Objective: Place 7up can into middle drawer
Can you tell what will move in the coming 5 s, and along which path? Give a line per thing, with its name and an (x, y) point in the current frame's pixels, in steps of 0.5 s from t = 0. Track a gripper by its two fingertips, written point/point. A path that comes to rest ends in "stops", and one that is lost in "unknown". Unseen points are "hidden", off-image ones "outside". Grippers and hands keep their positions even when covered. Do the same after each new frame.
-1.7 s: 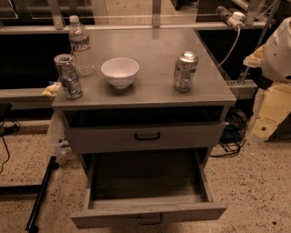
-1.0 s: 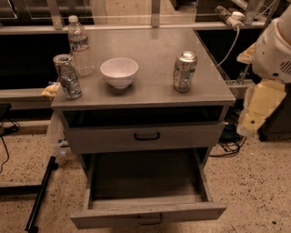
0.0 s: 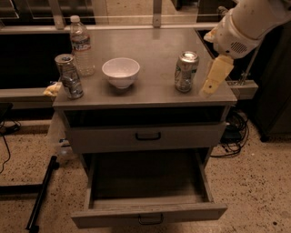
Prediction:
silver and green 7up can: (186, 71) (186, 71) (186, 71) (186, 71) (186, 71) (186, 72) (188, 75) (194, 80) (206, 90) (213, 103) (207, 132)
robot gripper with yellow fingers: (205, 94)/(205, 38) (197, 84)/(199, 31) (192, 79)/(196, 31) (188, 78)/(194, 36) (182, 81)/(188, 44) (179, 83)/(185, 51) (182, 83)/(186, 57) (189, 86)/(190, 64) (201, 97)/(201, 72) (208, 111)/(207, 84) (202, 142)/(202, 114)

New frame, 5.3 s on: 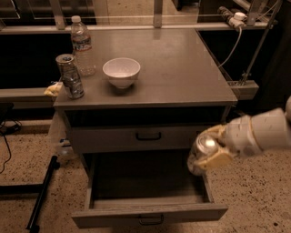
silver and green 7up can: (202, 155) (201, 160) (199, 166) (192, 169) (189, 170) (188, 175) (186, 177) (183, 178) (180, 180) stops
robot gripper with yellow fingers: (197, 165)/(199, 137) (195, 171)/(197, 144) (193, 176)/(195, 151) (186, 181)/(186, 156) (183, 182)/(183, 157) (184, 186)/(183, 162) (182, 187)/(181, 166) (180, 188)/(178, 167) (177, 189)/(176, 168) stops

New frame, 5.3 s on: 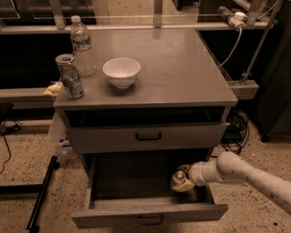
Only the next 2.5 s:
robot gripper with yellow fingers: (175, 189)/(176, 169) (175, 189)/(176, 169) (174, 188)/(175, 167) (177, 196)/(179, 160) (179, 199)/(181, 157) (185, 197)/(187, 152)

